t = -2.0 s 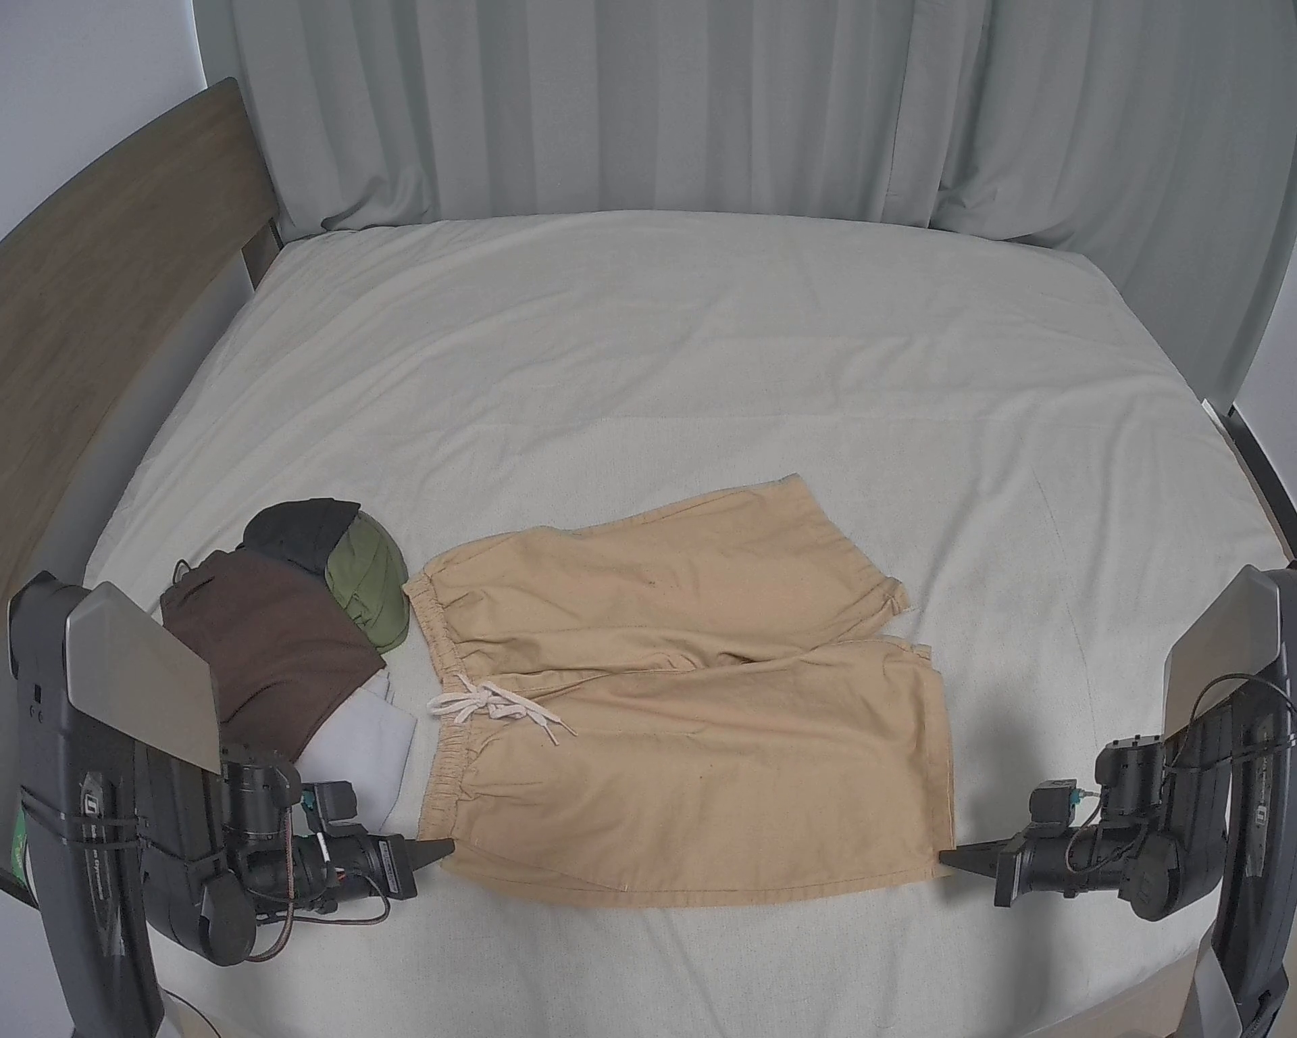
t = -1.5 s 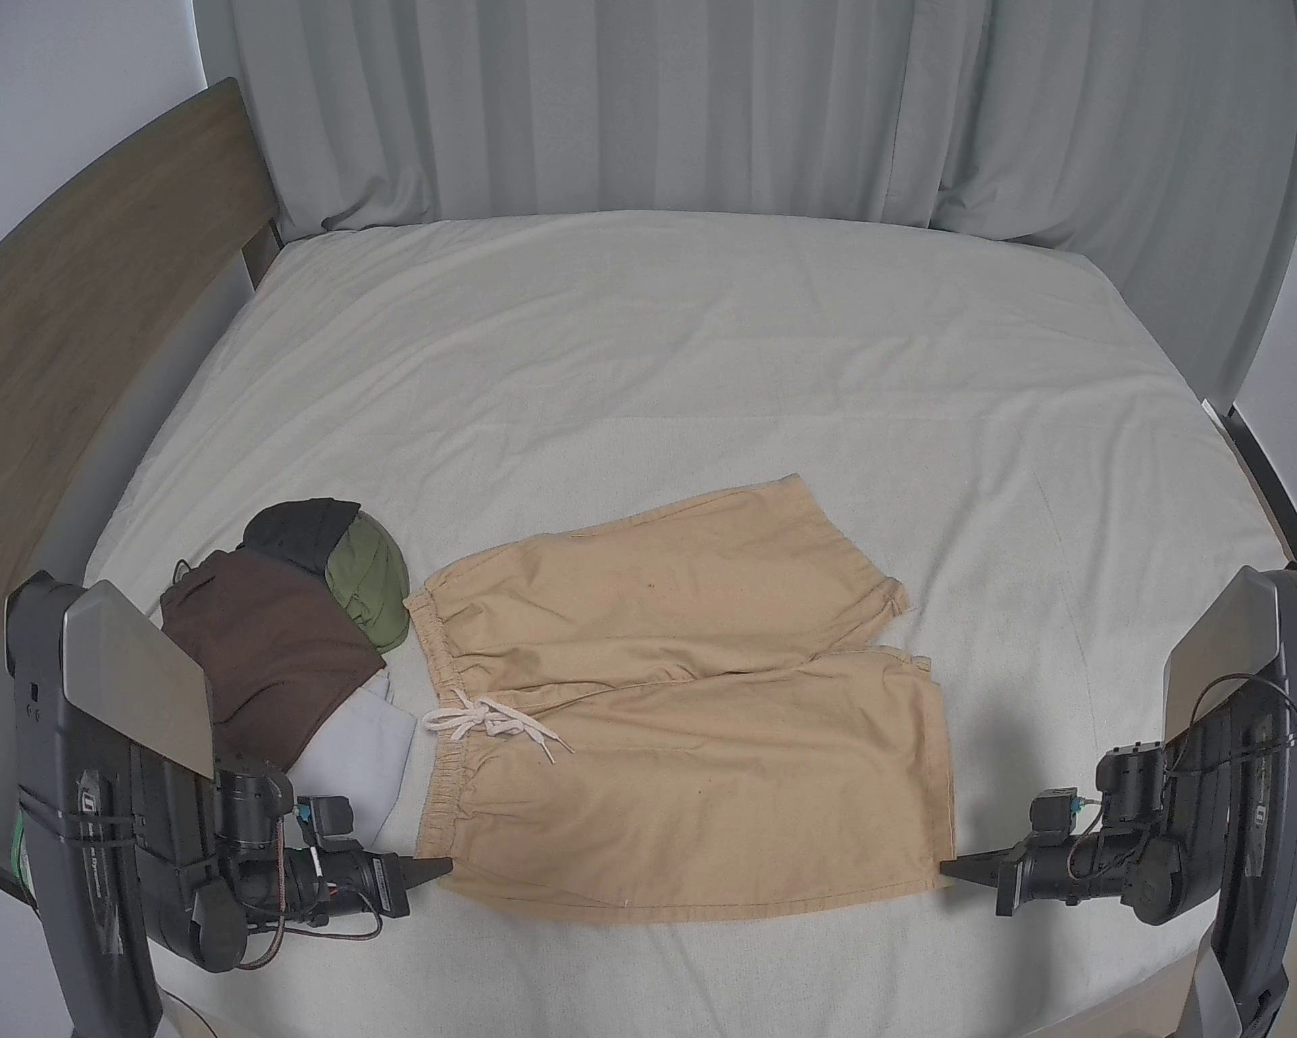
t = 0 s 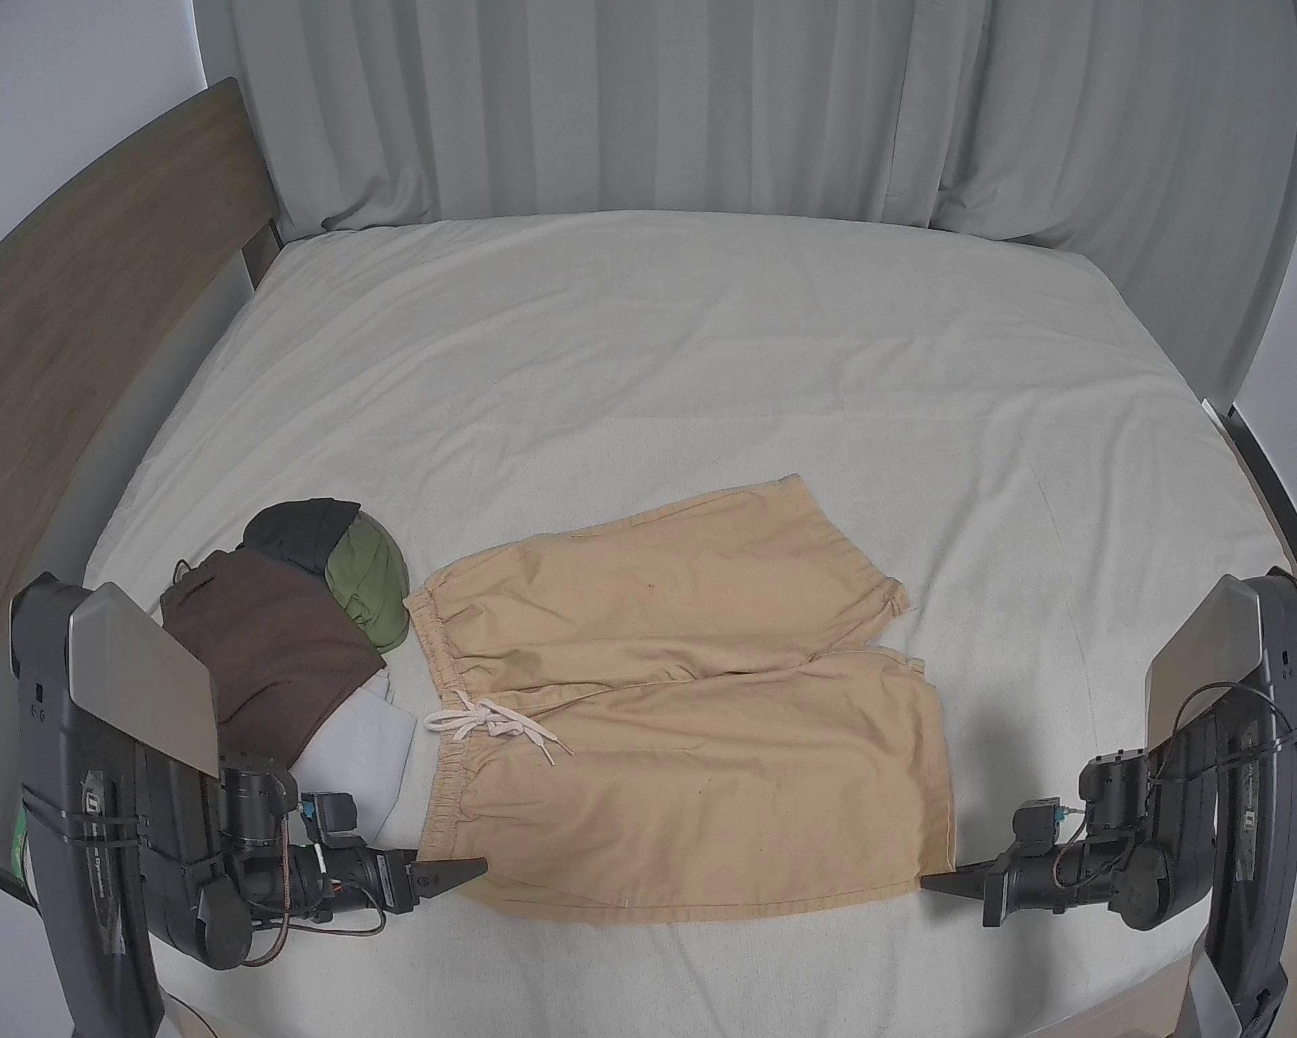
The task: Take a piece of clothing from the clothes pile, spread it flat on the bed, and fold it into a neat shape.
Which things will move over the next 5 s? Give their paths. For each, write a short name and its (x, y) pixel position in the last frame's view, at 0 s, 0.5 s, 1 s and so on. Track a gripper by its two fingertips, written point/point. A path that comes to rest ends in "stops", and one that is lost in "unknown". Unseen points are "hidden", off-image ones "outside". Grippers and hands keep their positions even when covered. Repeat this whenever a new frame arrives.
tan drawstring shorts: (681, 712) (681, 712) (681, 712) (681, 715) (681, 720) (681, 726) (679, 714) (678, 702) (677, 691) (675, 679) (675, 668)
robot's left gripper: (422, 857)/(484, 868) (421, 857)/(484, 868) (425, 867)/(487, 878) (452, 867)/(457, 868) (450, 884)/(455, 885) (445, 906)/(450, 908) (450, 854)/(455, 855) (449, 816)/(453, 817) (446, 797)/(451, 797) (441, 775)/(445, 775) (440, 759)/(444, 759)
robot's right gripper: (924, 878)/(926, 876) (923, 879)/(926, 877) (923, 879)/(926, 877) (924, 878)/(926, 876) (929, 888)/(932, 886) (933, 888)/(935, 886) (936, 840)/(938, 838) (932, 792)/(934, 790) (933, 754)/(935, 753) (927, 722)/(929, 721) (922, 686)/(924, 685)

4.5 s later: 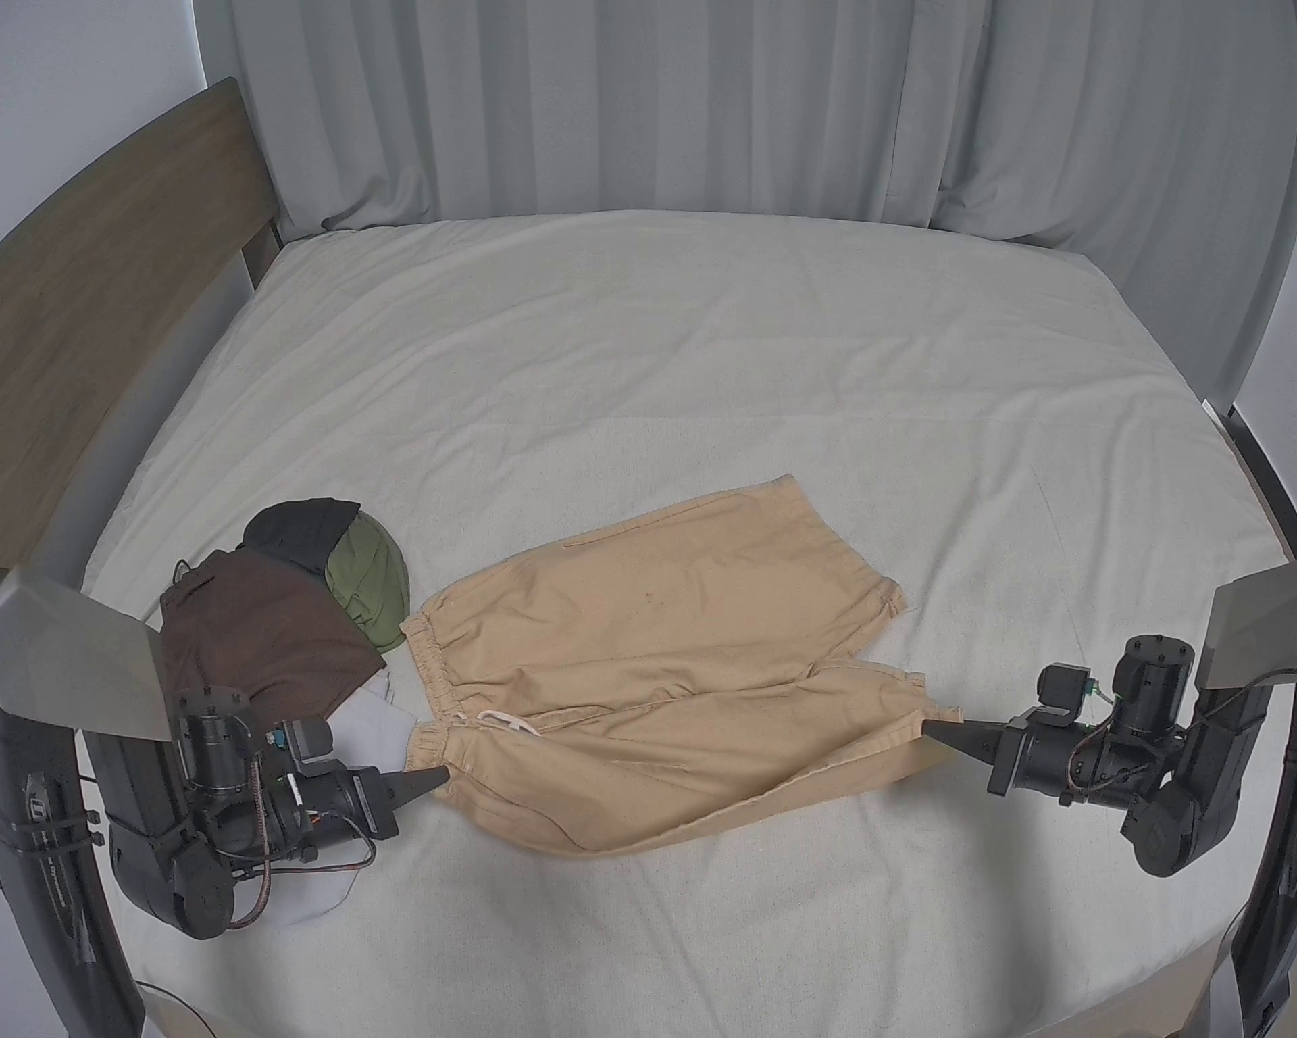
tan drawstring shorts: (675, 679) (675, 668) (675, 658) (676, 648) (681, 637) (683, 625) (685, 613) (682, 599) stops
robot's left gripper: (441, 775)/(445, 775) (440, 759)/(444, 759) (437, 747)/(441, 747) (430, 728)/(435, 728) (424, 692)/(429, 691) (418, 665)/(422, 664) (417, 658)/(422, 656) stops
robot's right gripper: (927, 722)/(929, 721) (922, 686)/(924, 685) (921, 653)/(923, 652) (918, 616)/(921, 616) (907, 571)/(909, 571) (894, 527)/(897, 527) (893, 484)/(895, 484) (890, 451)/(892, 451) (893, 456)/(895, 456) (907, 484)/(909, 484) (897, 486)/(900, 485)

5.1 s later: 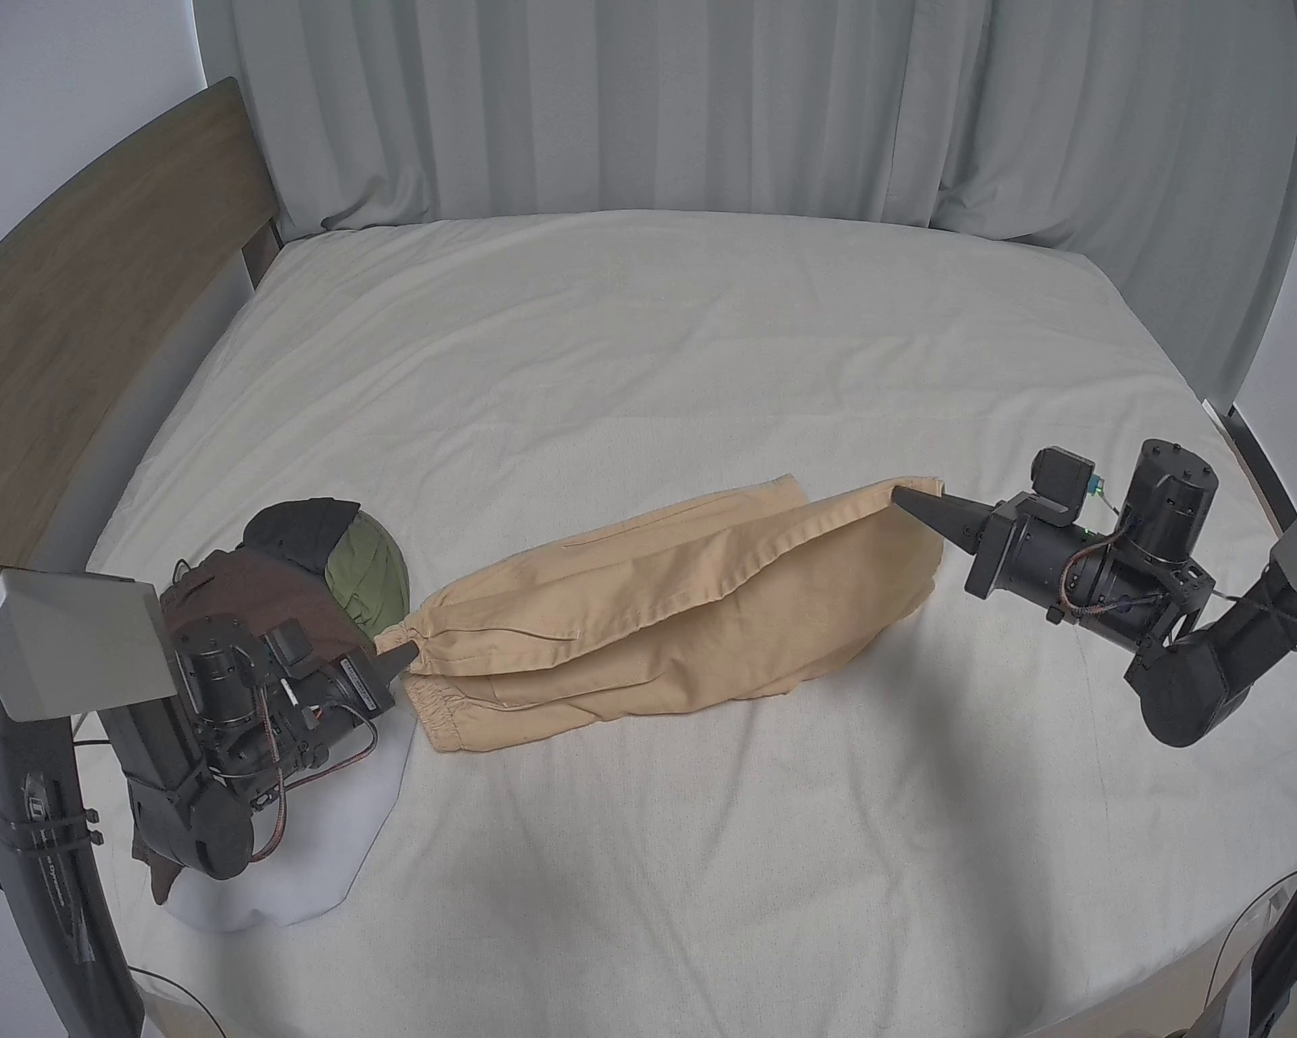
tan drawstring shorts: (683, 602) (685, 606) (685, 606) (687, 608) (685, 598) (674, 598) (668, 597) (663, 601) stops
robot's left gripper: (411, 652)/(416, 650) (411, 652)/(415, 649) (411, 652)/(415, 649) (411, 650)/(415, 648) (410, 645)/(414, 642) (408, 635)/(412, 632) (406, 626)/(411, 623) (412, 634)/(416, 630) (405, 642)/(429, 621) (379, 625)/(425, 578) (370, 582)/(410, 525)
robot's right gripper: (897, 490)/(900, 488) (917, 509)/(920, 508) (920, 516)/(923, 515) (926, 517)/(928, 516) (896, 456)/(899, 456) (879, 459)/(882, 459) (854, 448)/(857, 448) (839, 461)/(842, 461) (829, 467)/(844, 468) (786, 511)/(840, 513) (755, 571)/(814, 569)

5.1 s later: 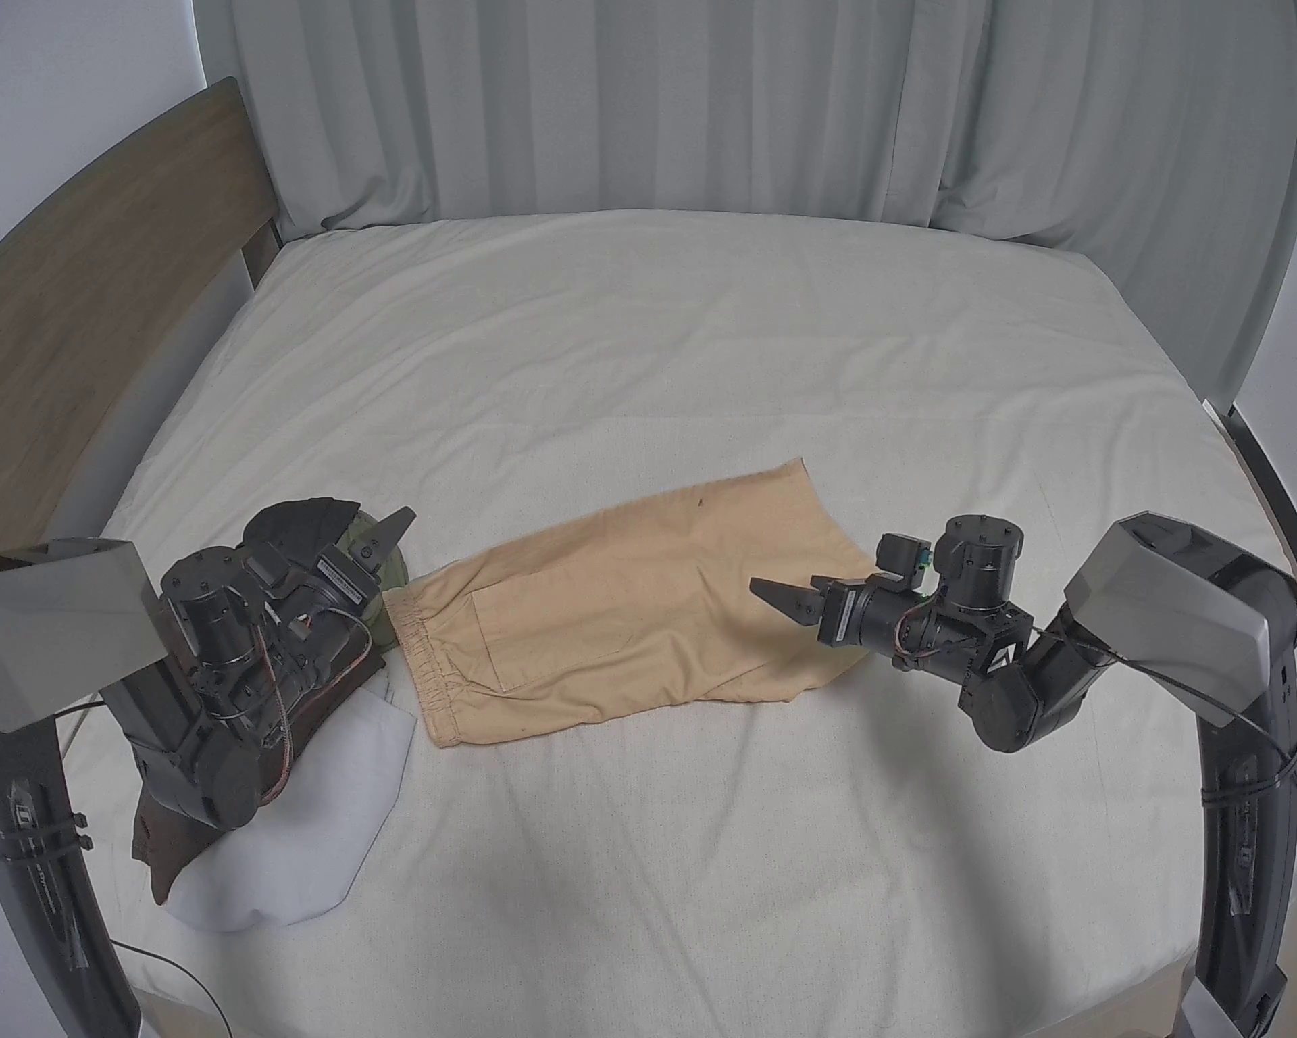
tan drawstring shorts: (655, 606) (655, 606) (655, 606) (655, 606) (655, 606) (655, 606) (656, 609) (663, 618) (677, 639) (699, 677) (718, 718)
robot's left gripper: (372, 577)/(412, 520) (387, 556)/(429, 497) (390, 546)/(456, 522) (388, 580)/(474, 618) (387, 575)/(473, 613) stops
robot's right gripper: (755, 579)/(814, 576) (752, 636)/(814, 631) (763, 687)/(828, 683) (761, 696)/(823, 704) (728, 669)/(785, 688) (716, 652)/(771, 674) (744, 665)/(748, 666) (755, 676)/(759, 678) (773, 701)/(776, 703) (798, 750)/(801, 751) (824, 813)/(828, 814)

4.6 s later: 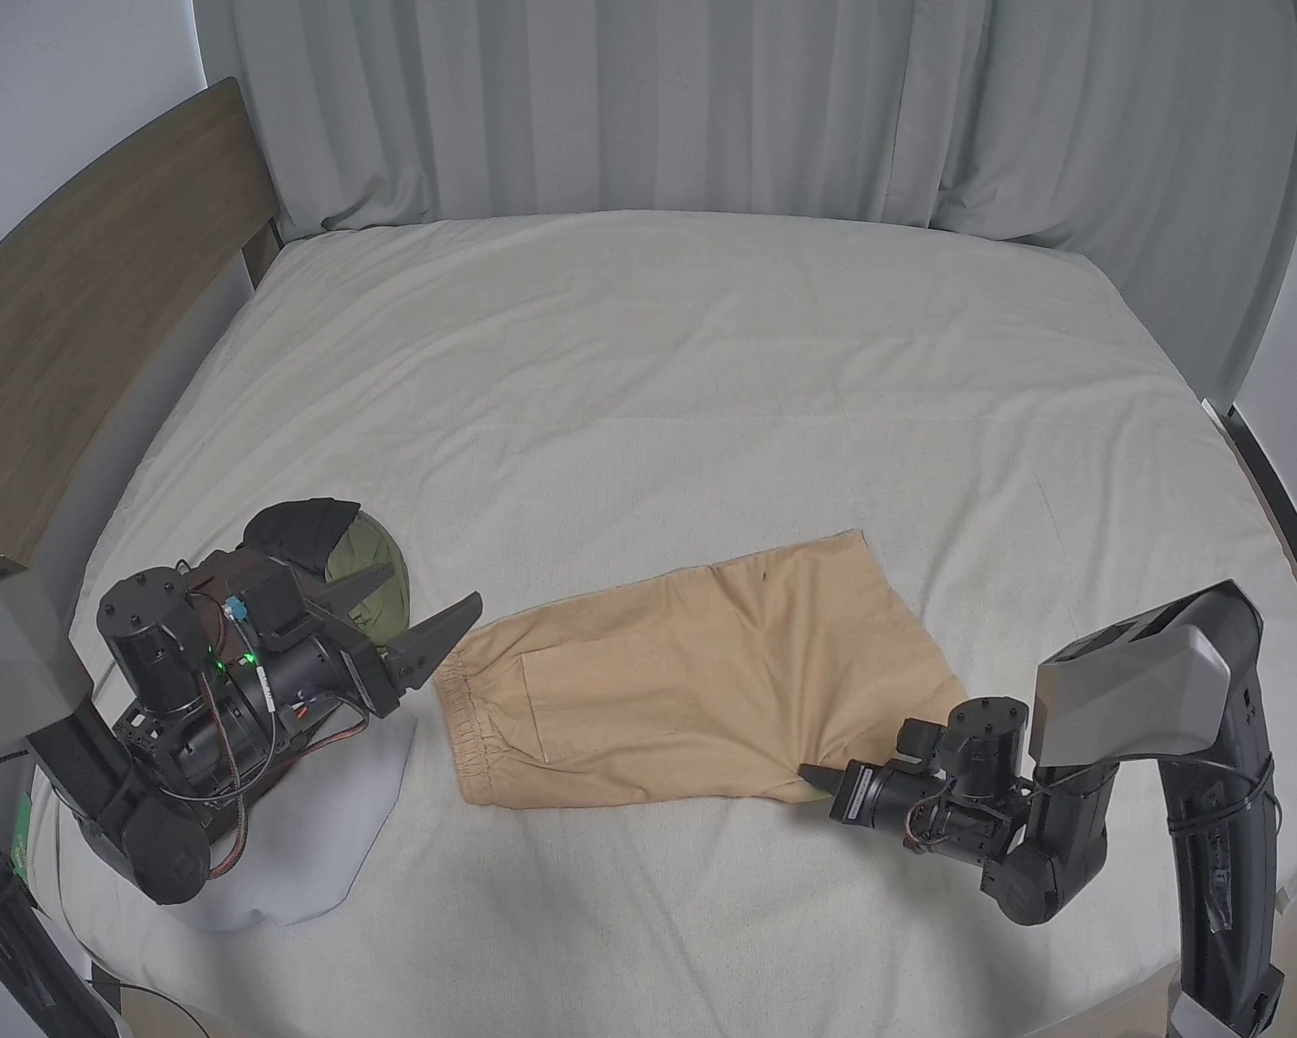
tan drawstring shorts: (703, 685) (722, 726) stops
robot's left gripper: (393, 572)/(476, 604) (393, 573)/(476, 605) (393, 572)/(476, 604) (410, 572)/(492, 601) (428, 591)/(506, 611) (443, 630)/(510, 625) (449, 653)/(509, 632) (467, 680)/(524, 651) (471, 684)/(524, 645) (465, 691)/(516, 651) (458, 700)/(510, 660)
robot's right gripper: (803, 765)/(807, 766) (825, 821)/(829, 821) (798, 831)/(851, 834) (798, 864)/(866, 849) (816, 769)/(870, 743) (826, 745)/(880, 719) (828, 743)/(882, 718) (825, 747)/(879, 722) (821, 753)/(876, 727) (817, 760)/(872, 734) (816, 764)/(872, 739)

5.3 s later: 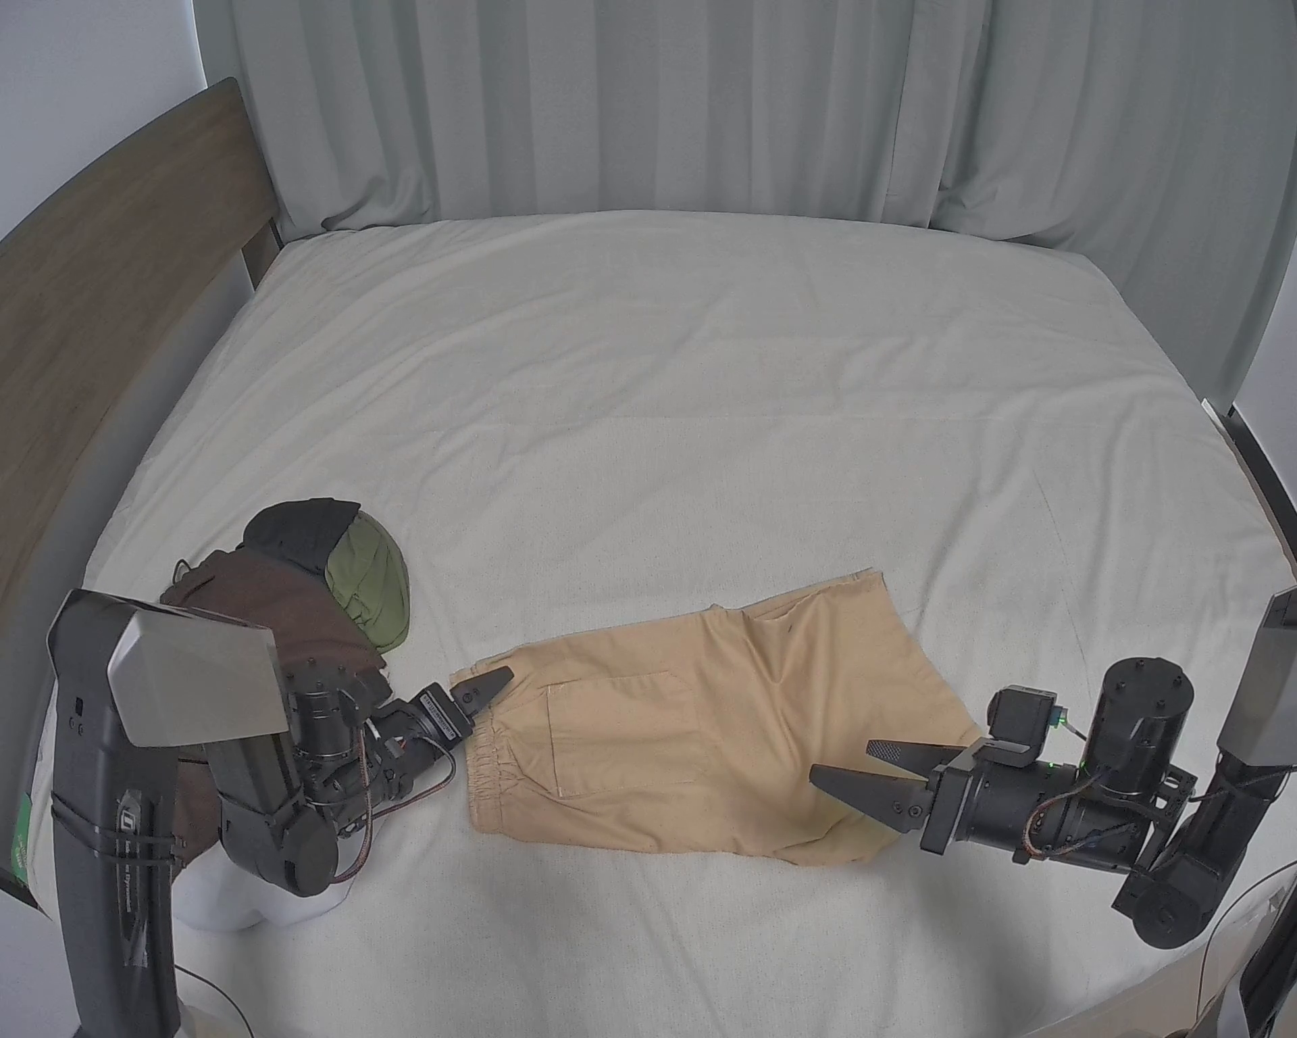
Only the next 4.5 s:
tan drawstring shorts: (723, 730) (723, 730) (723, 730) (722, 729) (721, 728) (719, 728) (711, 731) (703, 734) (671, 751) (645, 756)
robot's left gripper: (459, 716)/(510, 676) (474, 739)/(528, 702) (496, 762)/(553, 726) (511, 755)/(536, 739) (519, 749)/(526, 745) (510, 743)/(517, 739) (496, 751)/(503, 747) (490, 758)/(496, 754) (457, 768)/(463, 765) (419, 752)/(424, 749)

